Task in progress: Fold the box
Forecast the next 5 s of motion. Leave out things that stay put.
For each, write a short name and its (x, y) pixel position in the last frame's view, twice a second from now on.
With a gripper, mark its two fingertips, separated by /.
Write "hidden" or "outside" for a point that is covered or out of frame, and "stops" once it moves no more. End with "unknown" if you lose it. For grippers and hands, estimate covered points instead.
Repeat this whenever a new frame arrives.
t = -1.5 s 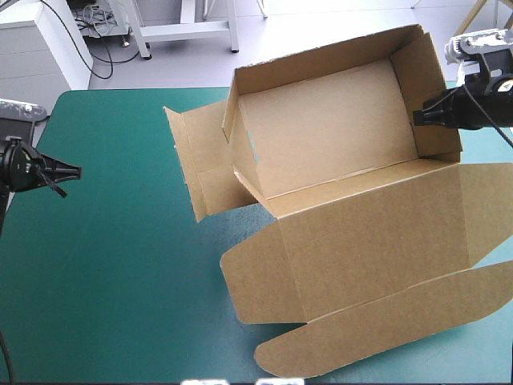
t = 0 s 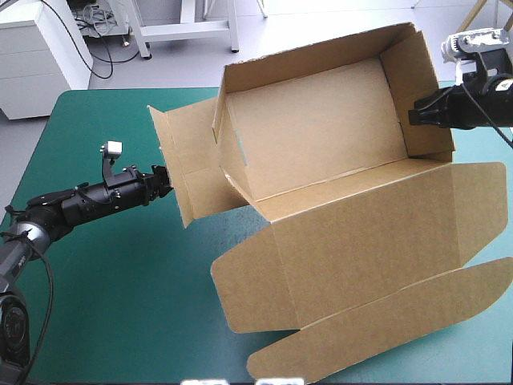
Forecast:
brown cardboard box: (337, 198) (344, 192) (351, 182) (348, 166) (339, 147) (329, 136) (322, 138) (313, 173) (301, 229) (304, 238) (303, 233)
left gripper: (183, 170)/(186, 180) (204, 139)/(210, 149) (229, 115)/(238, 131) (237, 99)/(258, 116) (234, 81)/(270, 93) (221, 76)/(248, 77) (216, 76)/(227, 72) (215, 103)/(225, 101) (222, 143)/(230, 145) (223, 160)/(236, 163) (220, 157)/(244, 165)
right gripper: (412, 111)/(422, 109) (412, 104)/(422, 102) (415, 93)/(425, 92) (412, 79)/(423, 77) (404, 63)/(415, 61) (394, 58)/(405, 57) (393, 64)/(404, 63) (379, 97)/(389, 97) (357, 142)/(366, 142) (348, 154)/(363, 152) (334, 156)/(373, 151)

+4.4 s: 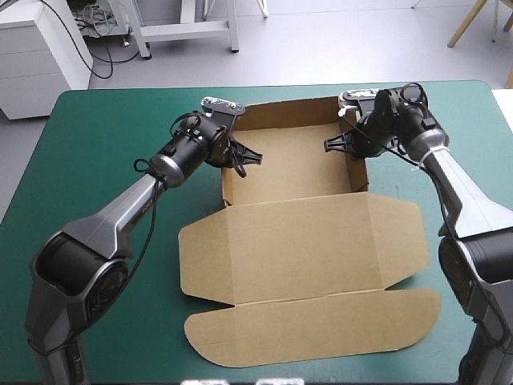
brown cardboard box: (304, 240) (303, 233) (303, 233) (303, 233) (303, 233) (303, 233) (335, 226) (388, 214) (442, 203) (454, 203) (454, 203)
left gripper: (224, 159)/(232, 160) (223, 164)/(247, 173) (206, 144)/(227, 148) (170, 190)/(184, 197) (144, 254)/(153, 261) (136, 279)/(145, 285) (132, 289)/(140, 294) (129, 288)/(137, 293) (127, 287)/(135, 292) (125, 285)/(134, 290) (114, 271)/(131, 280)
right gripper: (352, 153)/(361, 152) (333, 158)/(372, 153) (339, 149)/(375, 143) (341, 143)/(378, 136) (339, 145)/(375, 139) (337, 155)/(368, 151) (376, 159)/(399, 156) (442, 158)/(455, 158) (508, 156)/(511, 159) (507, 151)/(511, 159) (489, 117)/(511, 120)

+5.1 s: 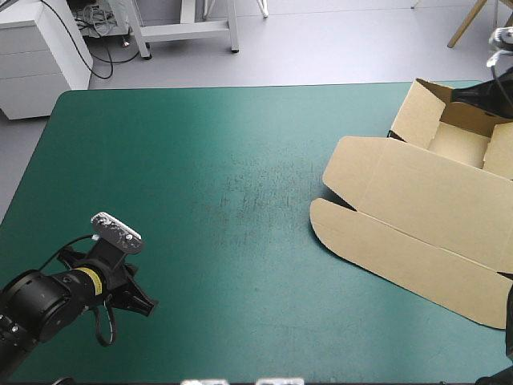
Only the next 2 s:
left gripper: (112, 269)/(131, 278) (87, 259)/(124, 273) (69, 271)/(113, 287) (65, 283)/(110, 300) (69, 292)/(113, 309)
right gripper: (486, 111)/(511, 114) (435, 170)/(480, 166) (437, 246)/(486, 238) (438, 297)/(486, 287) (436, 303)/(485, 294)

